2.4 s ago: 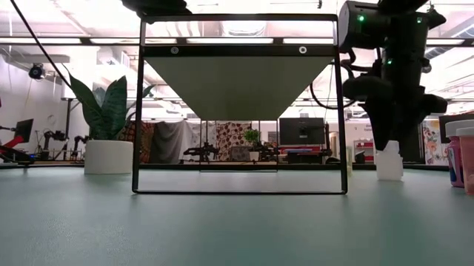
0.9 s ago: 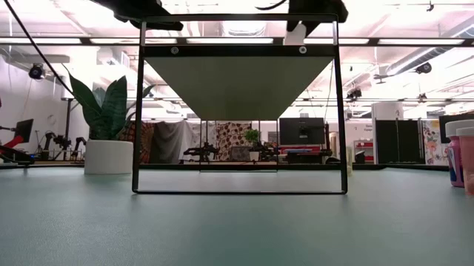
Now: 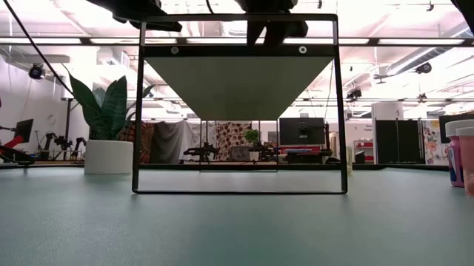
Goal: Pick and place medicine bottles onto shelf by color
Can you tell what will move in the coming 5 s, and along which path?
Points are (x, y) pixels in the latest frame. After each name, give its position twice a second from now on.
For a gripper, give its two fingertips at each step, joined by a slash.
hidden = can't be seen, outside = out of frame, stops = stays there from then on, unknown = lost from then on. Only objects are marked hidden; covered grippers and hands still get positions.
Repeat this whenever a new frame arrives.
white medicine bottle: hidden hidden hidden hidden (129, 158) (127, 167) (127, 167) (127, 167) (127, 167) (118, 167) (114, 141)
robot's left gripper: (179, 26)/(173, 22) (176, 32)/(170, 28) (177, 31)/(170, 28) (177, 31)/(170, 28) (169, 42)/(161, 38) (132, 86)/(126, 85) (128, 124)/(117, 128) (127, 145)/(111, 152) (132, 156)/(114, 165) (126, 162)/(113, 168) (121, 139)/(111, 143)
robot's right gripper: (257, 46)/(268, 57) (286, 46)/(291, 49) (260, 66)/(260, 66) (233, 67)/(233, 67) (255, 73)/(255, 73) (278, 44)/(278, 44) (290, 13)/(290, 13) (309, 18)/(309, 18) (311, 20)/(311, 20) (311, 19)/(311, 19) (308, 17)/(308, 17)

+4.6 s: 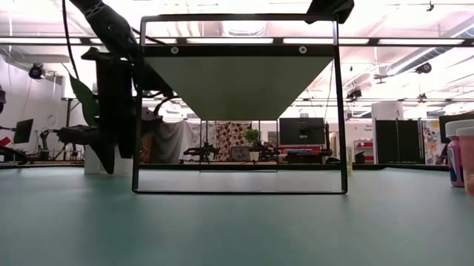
white medicine bottle: (118, 166) (113, 134) (137, 56) (180, 35) (216, 18) (221, 17) (226, 17) (230, 23) hidden hidden hidden
robot's left gripper: (123, 162)/(112, 166) (120, 129)/(110, 133) (163, 47)/(154, 44) outside (226, 15)/(224, 9) (231, 14)/(230, 8) (232, 12)/(232, 6) (232, 13)/(231, 5) (209, 30)/(207, 23) (201, 13)/(198, 4) (218, 14)/(218, 5)
robot's right gripper: (311, 19)/(311, 19) (307, 16)/(307, 16) (296, 13)/(296, 13) outside outside outside/(244, 11) outside/(238, 7) outside/(235, 6) (238, 34)/(242, 40) (229, 47)/(235, 55) (250, 24)/(255, 34)

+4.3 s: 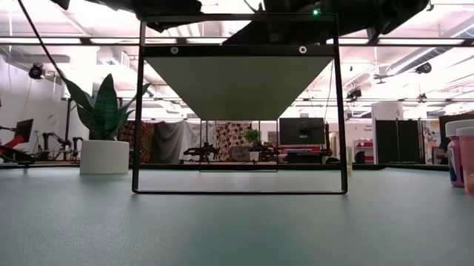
robot's left gripper: (202, 14)/(199, 5) (205, 13)/(203, 4) (235, 22)/(235, 19) (229, 43)/(229, 43) (212, 38)/(212, 38) (211, 37)/(211, 37) (203, 41)/(203, 41) (204, 48)/(204, 48) (207, 28)/(207, 28) outside outside
robot's right gripper: (230, 48)/(235, 54) (234, 35)/(241, 46) (267, 19)/(268, 26) (270, 28)/(270, 31) (272, 32)/(272, 34) (273, 37)/(273, 39) (275, 42)/(275, 44) (276, 44)/(276, 46) (282, 43)/(282, 45) (309, 50)/(310, 53) (337, 103)/(339, 104)

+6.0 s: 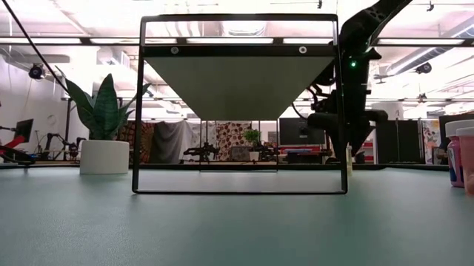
small pale yellow bottle: (348, 161) (321, 95) (298, 41) hidden hidden hidden hidden hidden hidden hidden hidden
robot's right gripper: (342, 154)/(353, 152) (343, 118)/(348, 119) (279, 33)/(283, 38) (241, 54)/(244, 58) (237, 79)/(240, 81) (239, 81)/(242, 83) (236, 75)/(242, 81) (254, 53)/(255, 57) (263, 73)/(263, 73) (265, 79)/(265, 79) (249, 86)/(249, 86)

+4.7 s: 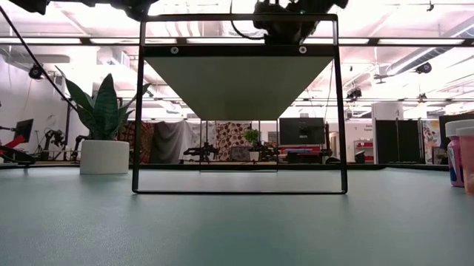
robot's right gripper: (258, 77)/(258, 77) (245, 85)/(245, 85) (243, 86)/(243, 86) (238, 83)/(238, 83) (237, 82)/(237, 82) (236, 80)/(236, 80) (245, 78)/(245, 78) (239, 76)/(239, 76) (241, 81)/(241, 81) (239, 82)/(239, 82) (252, 40)/(252, 40)

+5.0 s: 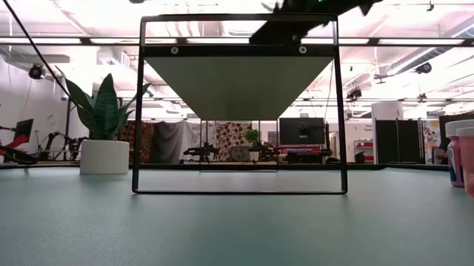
robot's left gripper: outside outside (21, 8)/(21, 8) outside outside outside outside outside outside outside outside/(4, 33)
robot's right gripper: (252, 40)/(252, 40) (269, 30)/(269, 30) (270, 31)/(270, 31) (269, 32)/(269, 32) (270, 33)/(270, 33) (270, 33)/(270, 33) (272, 37)/(272, 37) stops

